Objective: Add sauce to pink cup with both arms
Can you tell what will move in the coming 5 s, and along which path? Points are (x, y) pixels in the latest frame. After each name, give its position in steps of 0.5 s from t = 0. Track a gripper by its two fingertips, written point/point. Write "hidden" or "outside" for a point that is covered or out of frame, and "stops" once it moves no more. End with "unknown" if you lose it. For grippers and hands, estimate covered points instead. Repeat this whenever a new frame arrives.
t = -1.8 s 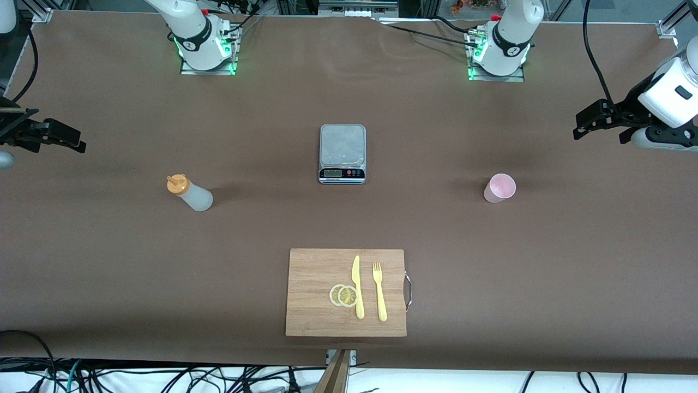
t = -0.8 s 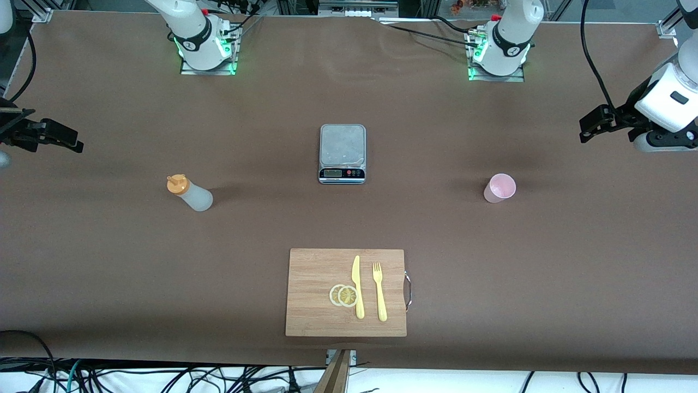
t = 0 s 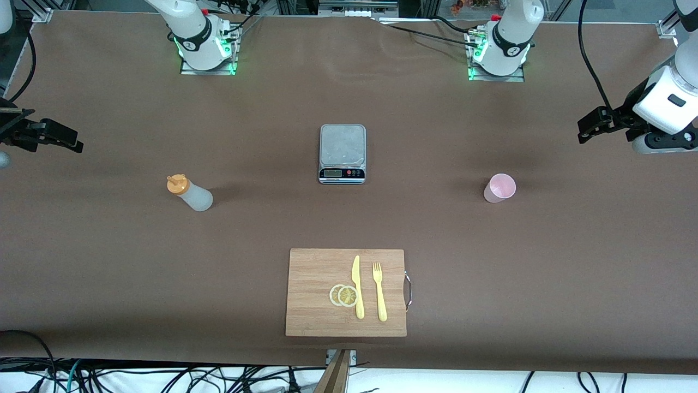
pink cup: (499, 188) (499, 188) (499, 188) (499, 188) (499, 188) (499, 188) (499, 188) (475, 179) (451, 171) (422, 162) (389, 152)
robot's left gripper: (581, 139)/(625, 136) (581, 139)/(625, 136) (571, 145)/(613, 142) (537, 160)/(573, 159) (514, 169)/(545, 169) (506, 178)/(535, 178) (501, 181)/(525, 181) (507, 182)/(510, 182) (481, 175)/(483, 176) (412, 145)/(413, 145) (350, 114)/(351, 114)

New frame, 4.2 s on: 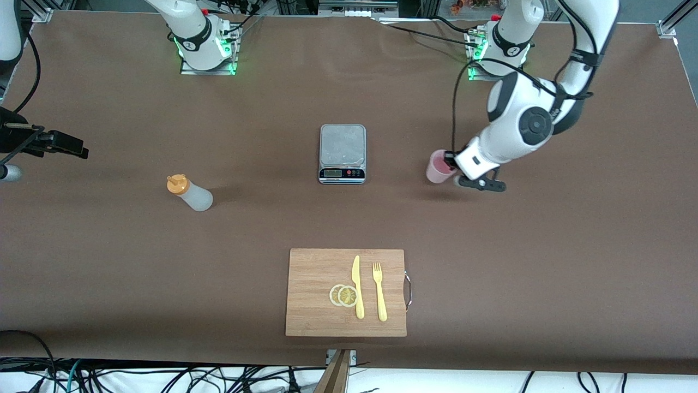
pink cup: (440, 167) (407, 158) (375, 148) (343, 139) stops
robot's left gripper: (452, 166)/(454, 167) (380, 126)/(381, 127) (345, 119)/(346, 119) (353, 138)/(354, 138) (353, 139)/(355, 139) (343, 140)/(364, 142) (365, 142)/(396, 142) (460, 153)/(494, 154) (527, 154)/(566, 159) (539, 155)/(579, 160) (553, 157)/(593, 161)
robot's right gripper: (44, 153)/(84, 155) (43, 153)/(84, 155) (43, 153)/(84, 155) (45, 154)/(86, 156) (46, 155)/(86, 156) (43, 154)/(83, 156) (29, 158)/(68, 153) (39, 172)/(69, 151) (76, 185)/(89, 156) (121, 181)/(123, 149) (145, 180)/(144, 150)

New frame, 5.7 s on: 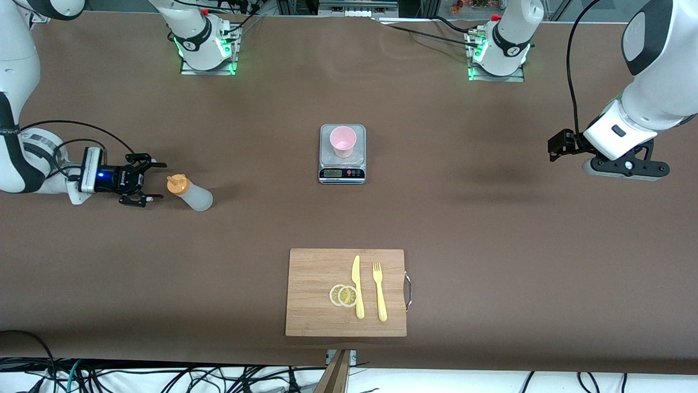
sauce bottle with orange cap: (191, 193) (191, 193) (191, 193) (191, 193) (191, 193) (188, 195) (185, 208) (202, 218) (226, 213) (248, 195) (269, 175)
robot's right gripper: (163, 195)/(166, 166) (176, 202)/(179, 174) (188, 202)/(189, 174) (196, 201)/(196, 173) (204, 197)/(204, 176) (205, 194)/(205, 186) (199, 212)/(199, 205) (217, 225)/(217, 217) (241, 220)/(241, 213) (250, 203)/(250, 195) (275, 179)/(274, 171)

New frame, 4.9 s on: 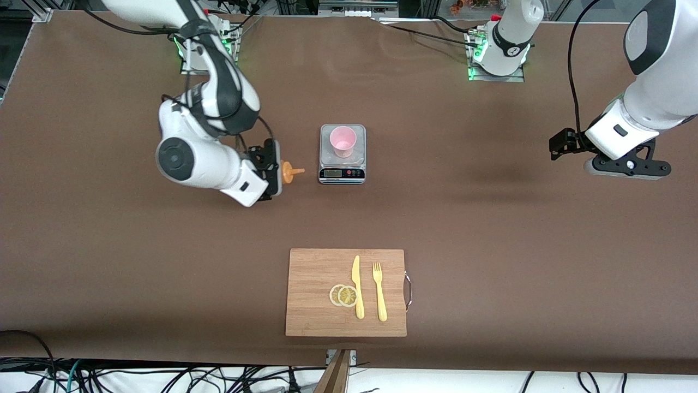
sauce bottle with orange cap: (266, 178) (285, 156) (296, 143) (298, 141) stops
robot's right gripper: (272, 181)/(272, 174) (291, 163)/(291, 155) (299, 153)/(299, 146) (296, 150)/(296, 143) (298, 147)/(297, 140) (298, 147)/(297, 140) (297, 148)/(296, 141) (296, 149)/(295, 143) (296, 149)/(296, 142) stops

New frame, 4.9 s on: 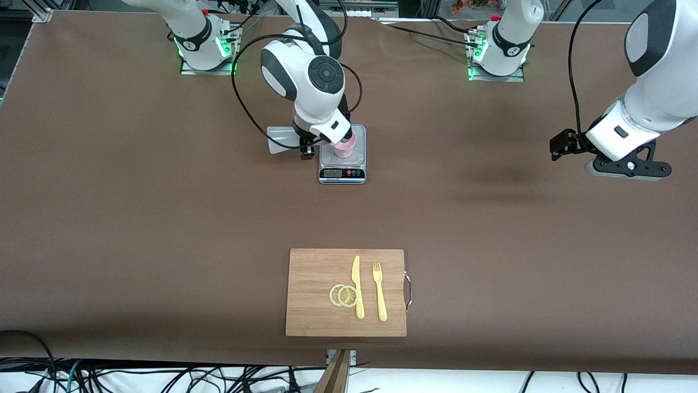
sauce bottle with orange cap: (302, 139) (301, 141) (298, 144) (269, 161) (240, 169) (213, 172) (192, 174) (195, 172) (202, 171) stops
robot's right gripper: (301, 147)/(300, 140) (303, 148)/(302, 141) (302, 152)/(301, 145) (283, 164)/(281, 157) (252, 183)/(251, 175) (226, 182)/(224, 175) (208, 175)/(207, 168) (211, 169)/(210, 163) (216, 169)/(215, 162) (220, 169)/(219, 162) (220, 173)/(217, 158)

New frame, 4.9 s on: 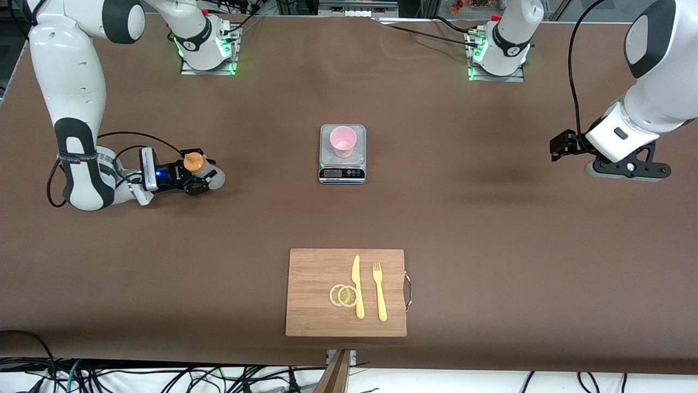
robot's right gripper: (220, 170)/(218, 161) (218, 180)/(213, 153) (212, 182)/(207, 155) (191, 186)/(190, 158) (158, 197)/(157, 167) (139, 214)/(136, 182) (144, 230)/(145, 198) (155, 233)/(163, 204) (142, 222)/(161, 199) (111, 202)/(143, 185) (79, 194)/(117, 178)

